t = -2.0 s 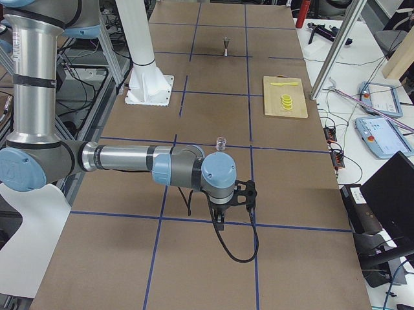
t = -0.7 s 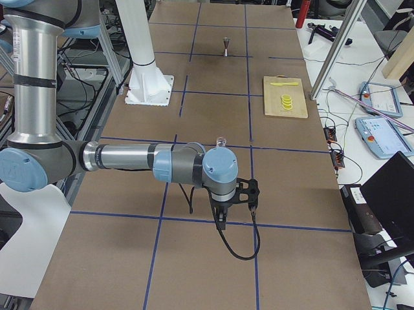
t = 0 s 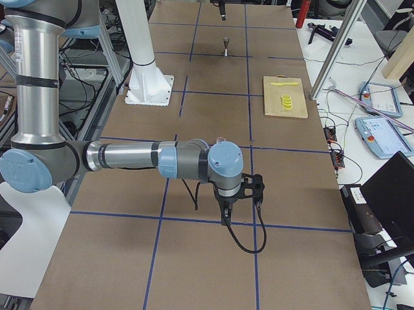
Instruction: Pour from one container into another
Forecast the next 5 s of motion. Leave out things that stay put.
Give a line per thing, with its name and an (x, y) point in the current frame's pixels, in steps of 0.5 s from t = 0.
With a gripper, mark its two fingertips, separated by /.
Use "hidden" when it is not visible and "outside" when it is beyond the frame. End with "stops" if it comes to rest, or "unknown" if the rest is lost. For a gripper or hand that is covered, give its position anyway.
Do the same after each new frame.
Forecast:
robot's left gripper: (222, 19)/(222, 24) (214, 28)/(215, 33) (215, 34)/(217, 39) (219, 39)/(220, 45) (223, 41)/(224, 49) (225, 46)/(226, 54) (225, 46)/(226, 53) (225, 47)/(226, 54) (227, 46)/(228, 53) (229, 45)/(231, 51) (230, 46)/(231, 52)
robot's right gripper: (229, 195)/(227, 220) (230, 192)/(228, 216) (232, 190)/(231, 213) (232, 187)/(232, 210) (233, 186)/(233, 210) (234, 184)/(234, 207) (236, 179)/(235, 203) (236, 176)/(236, 199) stops

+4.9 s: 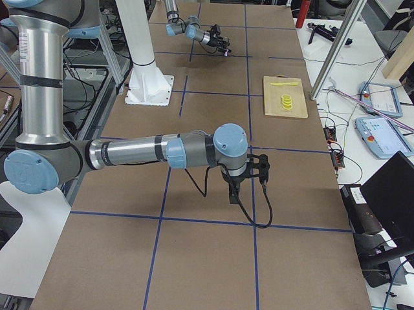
robot's left gripper: (230, 46)/(231, 52) (230, 46)/(231, 52) (230, 46)/(231, 52) (230, 47)/(231, 52) (231, 48)/(231, 50) (231, 44)/(232, 46) (232, 44)/(233, 45) (232, 47)/(232, 48) (232, 48)/(231, 50) (232, 49)/(231, 51) (230, 56)/(229, 57)
robot's right gripper: (236, 176)/(235, 199) (235, 167)/(234, 190) (226, 149)/(222, 169) (223, 135)/(219, 154) (222, 129)/(217, 146) (221, 121)/(216, 138) (221, 118)/(217, 135) (213, 123)/(212, 139) (211, 125)/(211, 140) (211, 128)/(211, 142) (215, 129)/(215, 142)

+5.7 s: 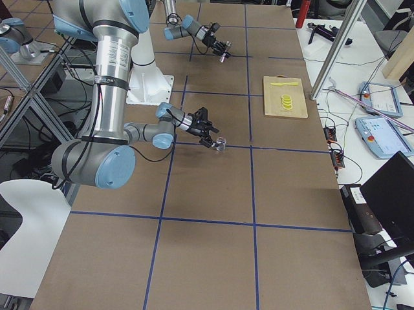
steel jigger: (225, 52) (225, 52) (225, 52) (225, 52) (225, 52) (225, 52) (224, 56) (222, 61) (220, 65) (219, 68) (219, 70)
small clear glass cup: (221, 144) (221, 144) (221, 144) (221, 144) (221, 139) (221, 133) (222, 119) (225, 102) (226, 90) (226, 78) (227, 69)
robot's left gripper: (230, 57)/(229, 58) (230, 57)/(229, 58) (230, 57)/(229, 58) (230, 57)/(229, 58) (230, 57)/(229, 58) (230, 57)/(229, 58) (229, 60)/(228, 61) (227, 67)/(226, 68) (224, 70)/(223, 72) (223, 75)/(222, 76) (223, 78)/(222, 79)
robot's right gripper: (220, 136)/(221, 149) (222, 136)/(222, 149) (223, 138)/(224, 151) (224, 138)/(225, 149) (225, 140)/(225, 148) (225, 133)/(225, 140) (225, 117)/(227, 123) (227, 99)/(230, 103) (229, 78)/(233, 80) (229, 71)/(234, 71) (228, 69)/(234, 69)

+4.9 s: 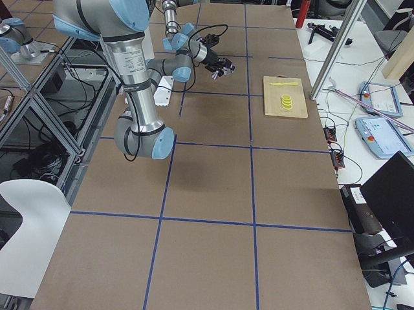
steel jigger: (219, 70) (219, 72) (219, 74) (219, 76) stops
small clear glass cup: (227, 69) (228, 68) (228, 68) (228, 67) (229, 67) (229, 66) (230, 65) (232, 65) stops
robot's left gripper: (223, 76)/(221, 78) (224, 80)/(222, 81) (224, 81)/(222, 82) (224, 82)/(222, 83) stops
robot's right gripper: (228, 69)/(234, 69) (229, 68)/(234, 67) (229, 68)/(235, 66) (230, 67)/(236, 65) (230, 68)/(236, 66) (230, 68)/(236, 65) (232, 67)/(238, 63) (232, 66)/(238, 62) stops

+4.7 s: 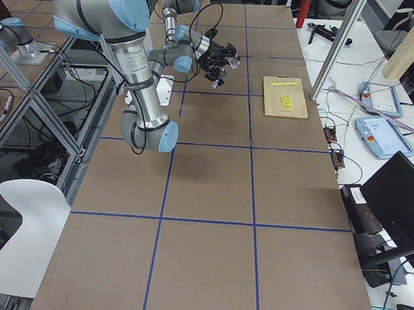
steel jigger: (219, 78) (219, 78) (219, 78) (219, 78) (220, 76) (223, 73) (229, 66) (236, 54) (241, 44) (239, 38) (237, 33)
small clear glass cup: (234, 63) (233, 62) (232, 61) (232, 60) (236, 57) (239, 56) (239, 62) (237, 78) (236, 92) (235, 100) (234, 107)
robot's left gripper: (223, 85)/(221, 86) (223, 85)/(221, 86) (223, 85)/(221, 86) (223, 84)/(221, 85) (223, 83)/(222, 84) (227, 80)/(226, 82) (234, 72)/(232, 73) (243, 60)/(242, 61) (246, 48)/(246, 49) (247, 35)/(247, 37) (242, 35)/(243, 36)
robot's right gripper: (234, 65)/(240, 60) (233, 65)/(239, 59) (232, 64)/(237, 60) (232, 62)/(238, 58) (237, 58)/(243, 56) (241, 55)/(245, 56) (242, 60)/(245, 64) (242, 77)/(242, 84) (242, 92)/(241, 99) (240, 102)/(239, 109) (239, 106)/(238, 113)

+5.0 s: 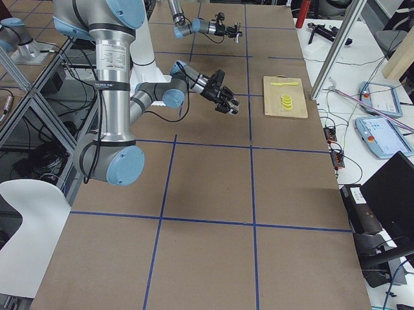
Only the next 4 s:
steel jigger: (237, 33) (236, 34) (235, 36) (233, 38) (230, 40) (228, 43) (227, 44) stops
small clear glass cup: (234, 107) (227, 117) (221, 128) (218, 133) stops
robot's left gripper: (242, 35)/(242, 36) (240, 36)/(240, 37) (239, 38)/(239, 39) (238, 40)/(239, 41) (236, 41)/(236, 43) (232, 44)/(232, 46) stops
robot's right gripper: (239, 106)/(238, 114) (235, 122)/(233, 130) (226, 130)/(225, 138) (221, 133)/(221, 140) stops

